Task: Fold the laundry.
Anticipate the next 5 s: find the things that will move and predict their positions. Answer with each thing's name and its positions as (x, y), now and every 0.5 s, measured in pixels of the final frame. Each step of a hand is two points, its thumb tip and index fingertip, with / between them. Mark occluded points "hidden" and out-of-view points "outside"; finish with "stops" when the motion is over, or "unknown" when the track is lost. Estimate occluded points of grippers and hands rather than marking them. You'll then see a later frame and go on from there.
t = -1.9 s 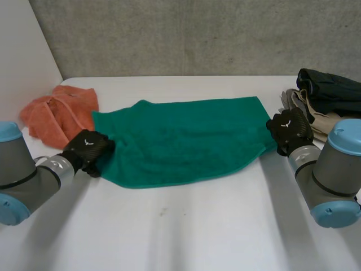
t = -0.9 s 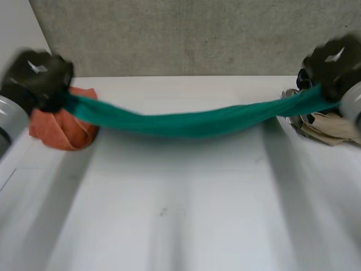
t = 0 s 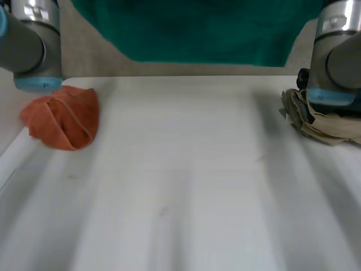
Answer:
green towel: (195, 27) (197, 97) (199, 166) (195, 153) (196, 152) (219, 154) (225, 152) (204, 156) (201, 162) (190, 165) (180, 167)
left robot hand: outside outside (81, 178)/(94, 154) (106, 128)/(114, 103) (105, 151)/(117, 106) (106, 155)/(118, 106) (95, 153)/(107, 102) (92, 149)/(104, 94) (118, 149)/(134, 93) (123, 146)/(137, 90) (146, 172)/(153, 119)
right robot hand: outside outside (311, 169)/(296, 150) (281, 124)/(274, 98) (297, 167)/(283, 131) (339, 167)/(325, 139) (269, 144)/(256, 122) (202, 152)/(177, 115) (243, 169)/(221, 134) (213, 187)/(183, 154) (191, 188)/(166, 146)

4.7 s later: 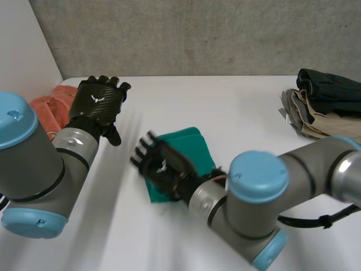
green towel: (180, 167) (180, 167) (180, 167) (178, 165) (201, 127) (313, 22) (333, 85) stops
orange towel: (63, 117) (63, 117) (63, 117) (63, 117) (63, 117) hidden (63, 117) (63, 117) (63, 117) (63, 117) (67, 112)
left robot hand: (116, 143)/(127, 86) (166, 190)/(170, 142) (161, 166)/(179, 115) (190, 155)/(228, 103) (182, 138)/(219, 84) (174, 105)/(206, 37) (186, 128)/(221, 63) (179, 120)/(215, 50) (110, 93)/(128, 28) (48, 147)/(62, 118) (60, 124)/(72, 96)
right robot hand: (172, 198)/(132, 160) (204, 182)/(189, 137) (215, 179)/(194, 133) (195, 199)/(171, 158) (219, 146)/(202, 121) (336, 10)/(325, 1) outside outside (261, 108)/(231, 55) (245, 183)/(210, 137) (250, 181)/(218, 134)

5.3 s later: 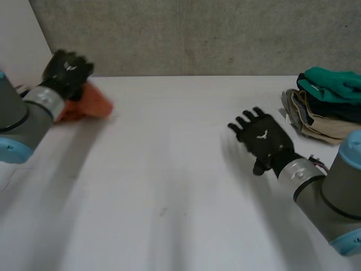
orange towel: (74, 103) (172, 163) (172, 163) (172, 164) (149, 146) (161, 103) (183, 133) (192, 154) (183, 141) (184, 135) (195, 138)
left robot hand: (78, 98)/(91, 69) (219, 191)/(248, 151) (189, 175)/(214, 139) (159, 159)/(180, 126) (109, 123)/(127, 85) (58, 71)/(66, 44) (81, 108)/(87, 88) (98, 130)/(105, 111) (84, 122)/(90, 102) (71, 109)/(77, 90) (67, 97)/(73, 79)
right robot hand: (257, 173)/(229, 125) (279, 155)/(265, 103) (269, 158)/(248, 109) (259, 160)/(232, 116) (212, 159)/(185, 122) (227, 99)/(208, 74) (238, 117)/(214, 81) (255, 140)/(222, 109) (267, 125)/(240, 104) (285, 105)/(267, 86) (314, 94)/(298, 76)

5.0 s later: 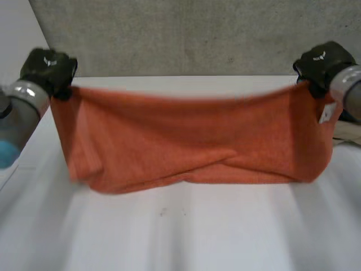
orange towel: (195, 138) (178, 28) (181, 105) (182, 163) (185, 158) (187, 155) (209, 157) (213, 155) (189, 160) (188, 163) (179, 168)
left robot hand: (67, 97)/(73, 79) (46, 24)/(48, 7) (58, 104)/(66, 84) (73, 155)/(85, 132) (79, 153)/(92, 116) (86, 154)/(100, 105) (88, 156)/(102, 106) (81, 150)/(95, 97) (79, 154)/(92, 100) (125, 158)/(143, 106) (118, 156)/(137, 102)
right robot hand: (314, 94)/(298, 76) (293, 27)/(291, 7) (293, 101)/(284, 81) (285, 146)/(271, 126) (292, 157)/(277, 127) (300, 166)/(285, 131) (336, 163)/(323, 139) (263, 152)/(245, 128) (156, 179)/(131, 153) (229, 185)/(212, 160) (179, 206)/(157, 180)

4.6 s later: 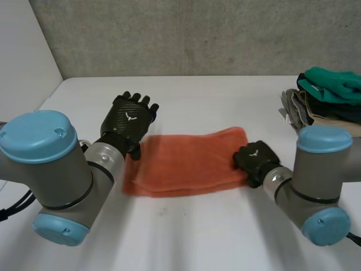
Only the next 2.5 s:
orange towel: (189, 164) (176, 169) stops
left robot hand: (136, 158)/(156, 107) (114, 156)/(132, 100) (156, 151)/(163, 92) (164, 145)/(184, 86) (177, 149)/(210, 92) (188, 160)/(231, 106)
right robot hand: (250, 184)/(236, 159) (161, 212)/(137, 185) (203, 170)/(184, 116) (204, 186)/(179, 136) (201, 198)/(174, 154) (195, 200)/(172, 163)

